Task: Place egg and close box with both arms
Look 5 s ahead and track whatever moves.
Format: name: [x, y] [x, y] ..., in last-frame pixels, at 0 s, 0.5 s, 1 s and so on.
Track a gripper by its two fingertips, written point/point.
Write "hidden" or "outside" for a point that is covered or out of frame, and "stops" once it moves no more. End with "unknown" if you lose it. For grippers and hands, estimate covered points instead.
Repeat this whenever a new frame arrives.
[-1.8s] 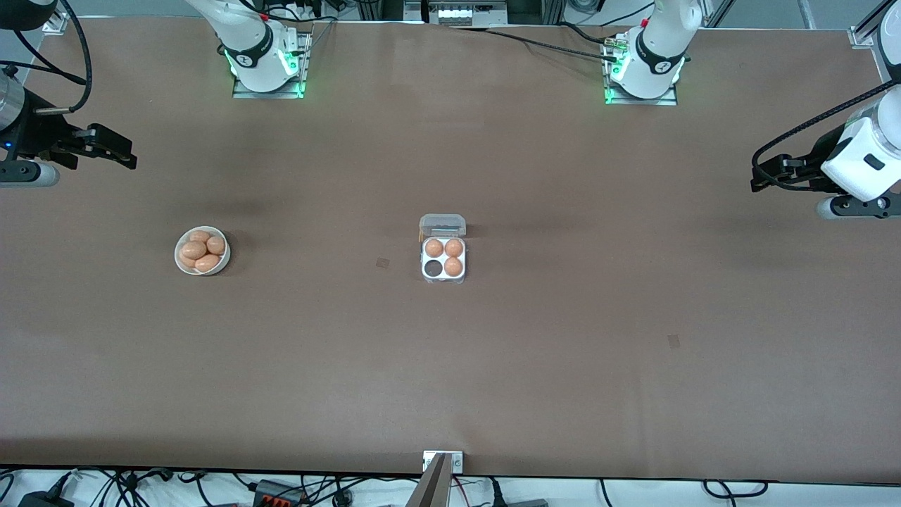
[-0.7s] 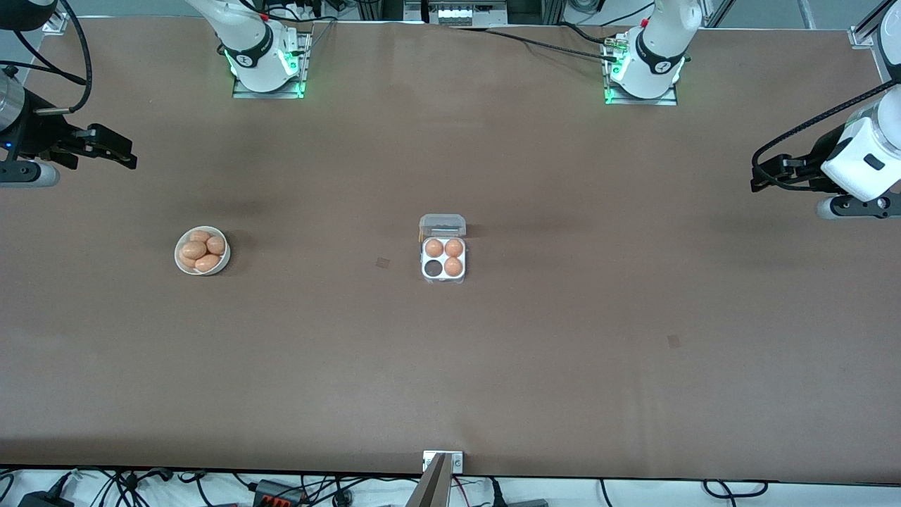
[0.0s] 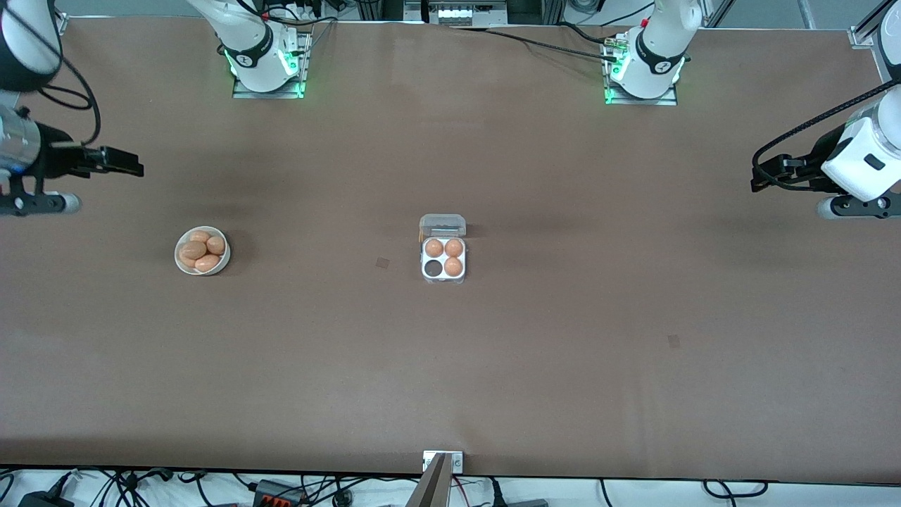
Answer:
brown egg: [194, 251] [194, 251] [194, 251] [194, 251] [194, 251] [206, 252] [237, 255] [268, 259] [344, 261] [403, 260] [427, 260]
robot's right gripper: [90, 172]/[139, 171] [119, 202]/[161, 201] [154, 241]/[193, 238] [162, 249]/[199, 245] [170, 249]/[201, 245] [182, 248]/[203, 245] [180, 257]/[199, 254] [210, 264]/[233, 261] [334, 258]/[355, 262] [394, 257]/[412, 264] [414, 252]/[431, 260]

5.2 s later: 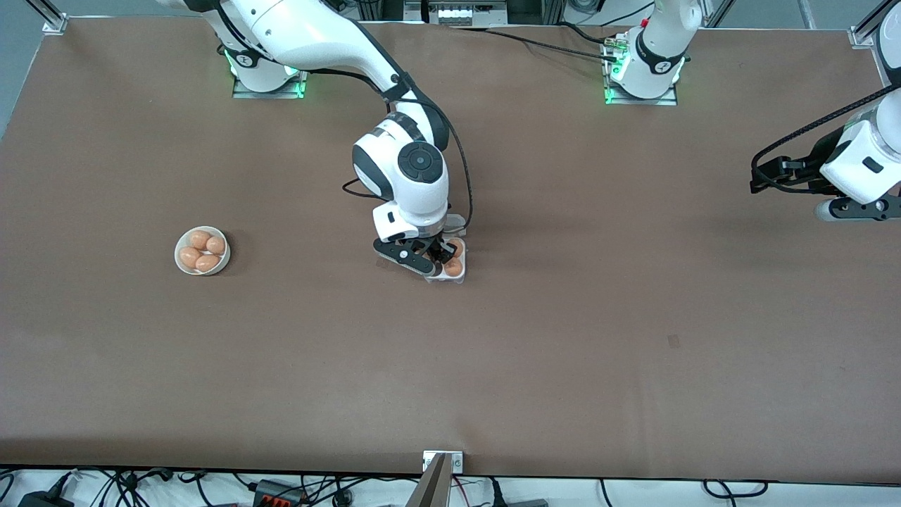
robot's left gripper: [754, 188]/[808, 186] [754, 188]/[808, 186] [755, 188]/[808, 186] [755, 188]/[808, 186] [755, 188]/[809, 186] [754, 188]/[808, 186] [743, 182]/[797, 181] [716, 165]/[766, 168] [705, 158]/[755, 163] [676, 153]/[725, 157] [637, 146]/[686, 148]
robot's right gripper: [415, 255]/[432, 263] [419, 260]/[437, 268] [417, 258]/[439, 268] [407, 259]/[441, 276] [328, 257]/[370, 270] [197, 241]/[247, 240] [93, 200]/[143, 195] [55, 166]/[114, 165] [71, 167]/[126, 171] [63, 165]/[117, 170] [64, 163]/[118, 168]

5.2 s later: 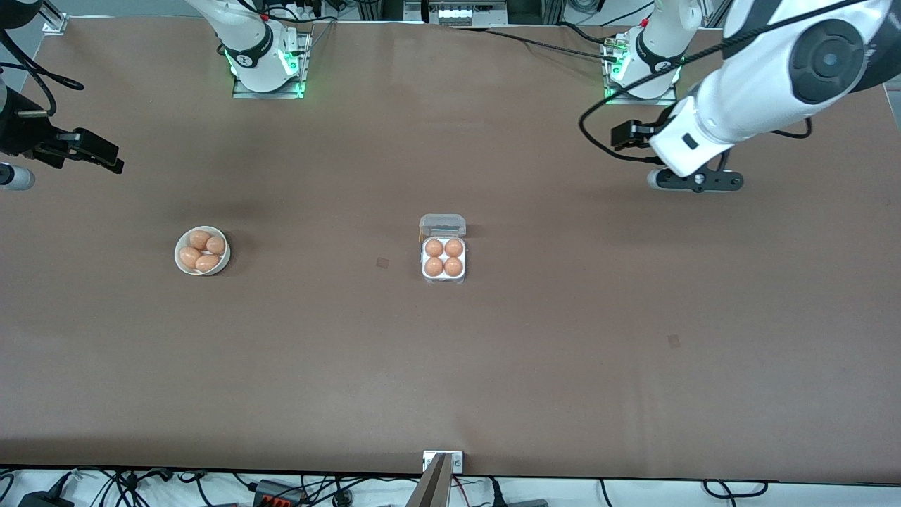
robot's left gripper: [619, 146]/[668, 148] [573, 155]/[618, 160] [506, 170]/[544, 178] [473, 168]/[485, 171] [443, 173]/[446, 173] [436, 183]/[437, 184] [438, 197]/[439, 197] [447, 209]/[448, 209] [447, 220]/[447, 220] [444, 225]/[445, 226] [455, 231]/[466, 232]

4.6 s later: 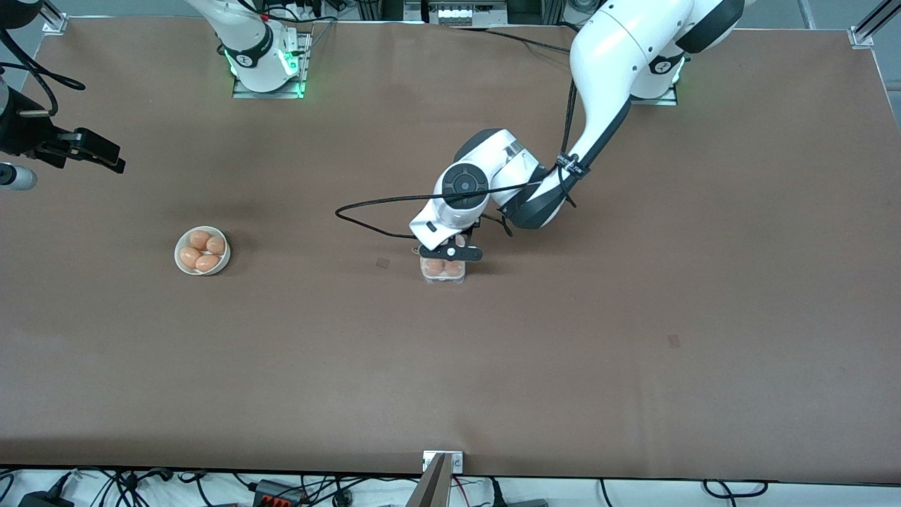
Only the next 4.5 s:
robot's left gripper: [444, 226]/[447, 226] [459, 233]/[477, 234] [492, 238]/[534, 241] [581, 233]/[629, 237] [671, 212]/[722, 208] [731, 195]/[784, 183] [735, 201]/[787, 189] [746, 191]/[796, 185] [735, 180]/[785, 175] [737, 182]/[787, 178]

